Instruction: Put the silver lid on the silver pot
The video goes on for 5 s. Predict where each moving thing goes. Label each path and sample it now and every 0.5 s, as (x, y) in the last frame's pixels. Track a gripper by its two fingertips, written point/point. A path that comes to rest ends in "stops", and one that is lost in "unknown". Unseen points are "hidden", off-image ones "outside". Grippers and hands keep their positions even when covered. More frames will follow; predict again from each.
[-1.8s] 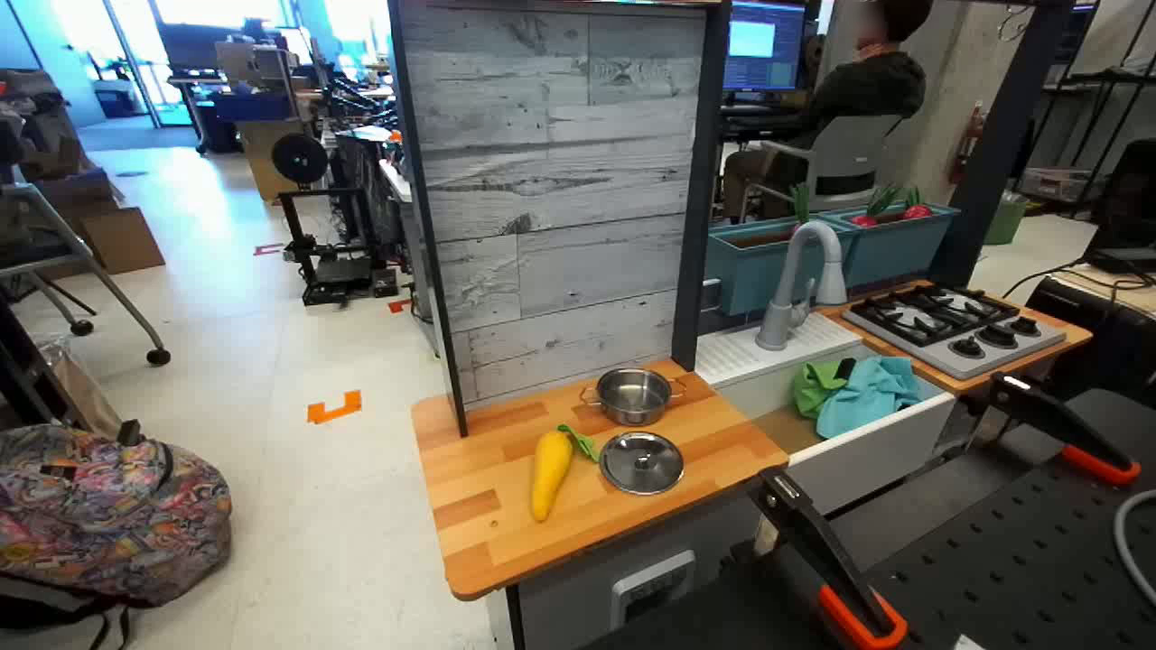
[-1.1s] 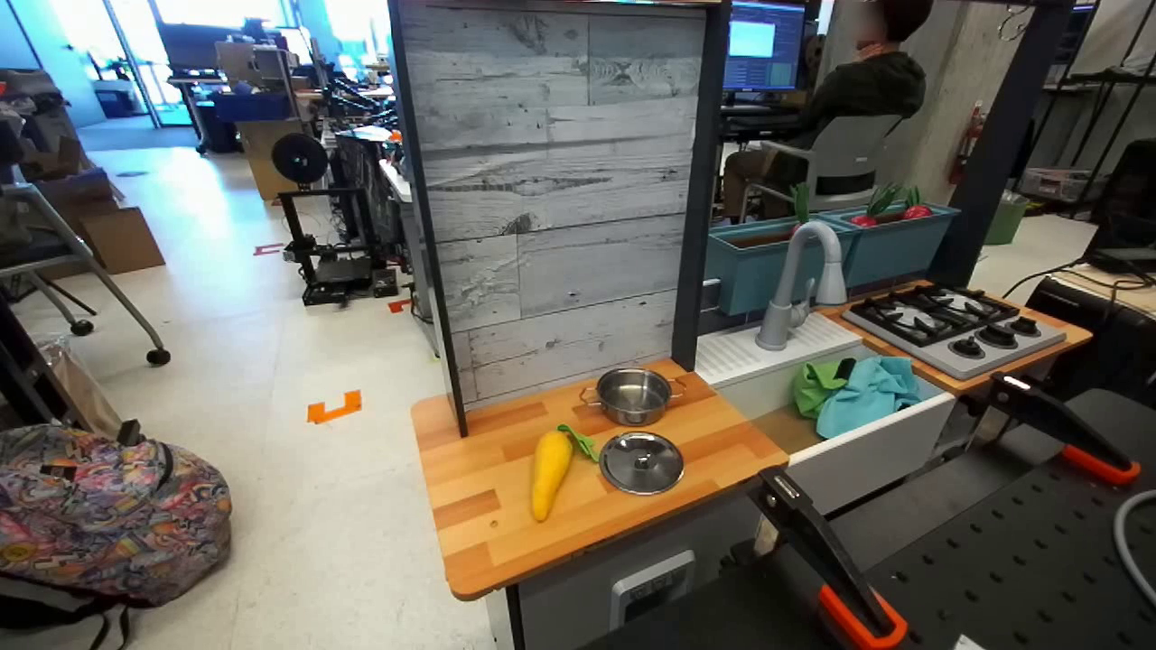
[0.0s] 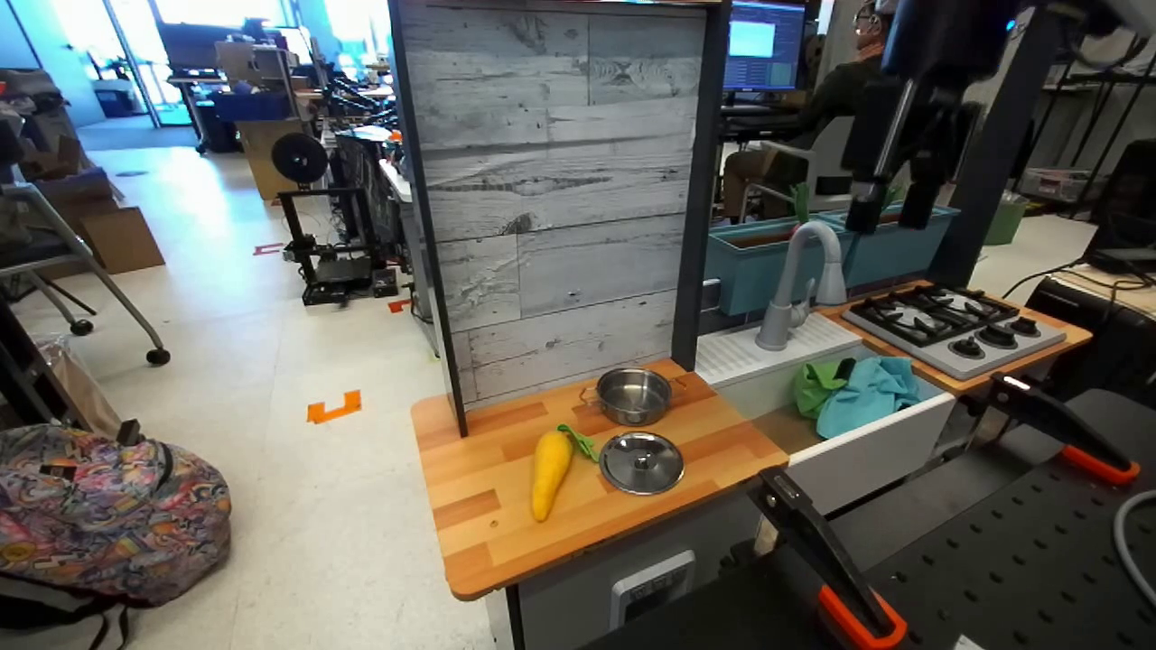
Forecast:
gripper: (913, 226)/(865, 231) (831, 325)/(781, 343) (808, 347)/(759, 368) (806, 350)/(756, 370) (781, 384)/(721, 408) (731, 407)/(667, 439) (697, 416)/(636, 446) (675, 405)/(616, 436) (664, 395)/(605, 426) (654, 411)/(594, 441) (663, 412)/(601, 436)

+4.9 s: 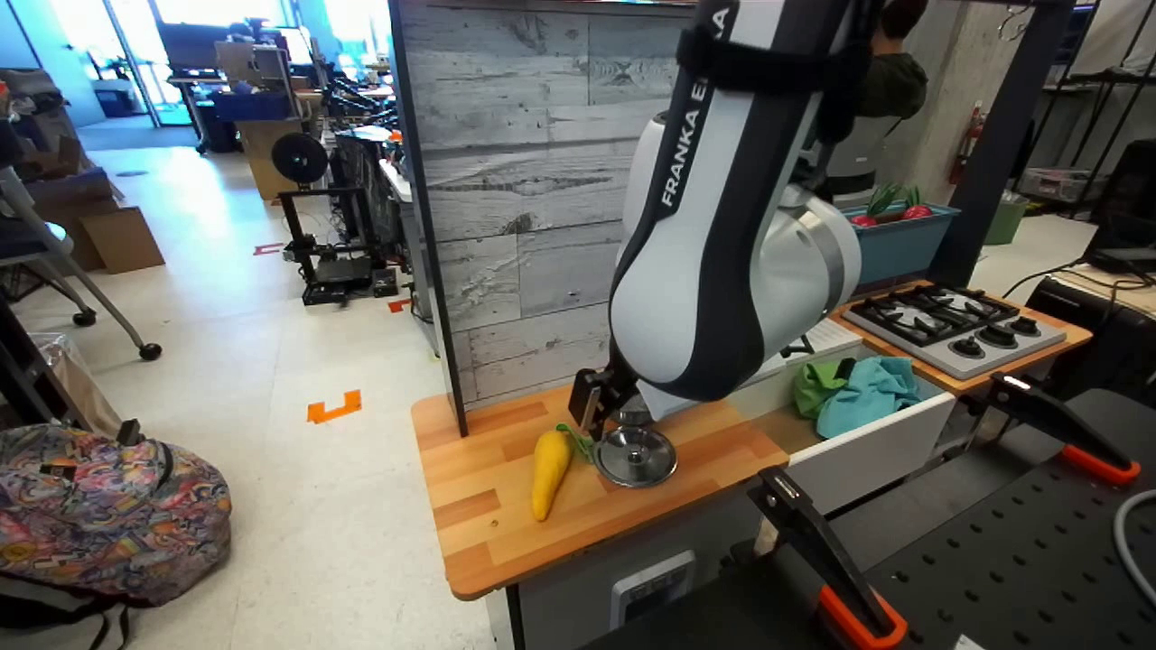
silver pot lid: (636, 457) (636, 457) (636, 457) (636, 457) (636, 457) (632, 461) (626, 467) (621, 463) (616, 457) (611, 452) (644, 409)
gripper: (657, 409)/(596, 434) (682, 430)/(619, 455) (694, 424)/(632, 451) (690, 420)/(629, 446) (676, 428)/(621, 454) (656, 444)/(635, 454) (637, 453)/(625, 460) (616, 476)/(605, 485) (611, 477)/(600, 487) (617, 441)/(605, 450) (652, 394)/(640, 402)

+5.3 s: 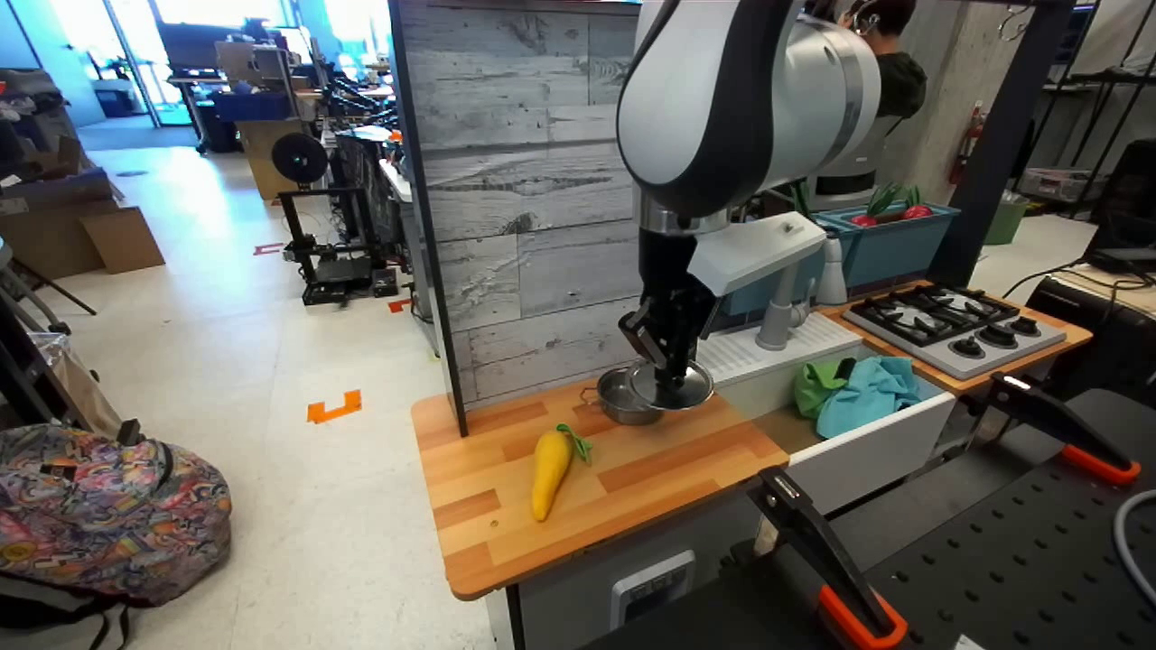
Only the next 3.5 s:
silver pot lid: (670, 385) (672, 366) (661, 371) (649, 378) (638, 385) stops
gripper: (676, 373)/(665, 380) (682, 356)/(671, 362) (663, 360)/(652, 366) (654, 369)/(644, 375) (648, 375)/(637, 381) (642, 382)/(631, 388) (655, 378)/(623, 395) (650, 373)/(601, 399)

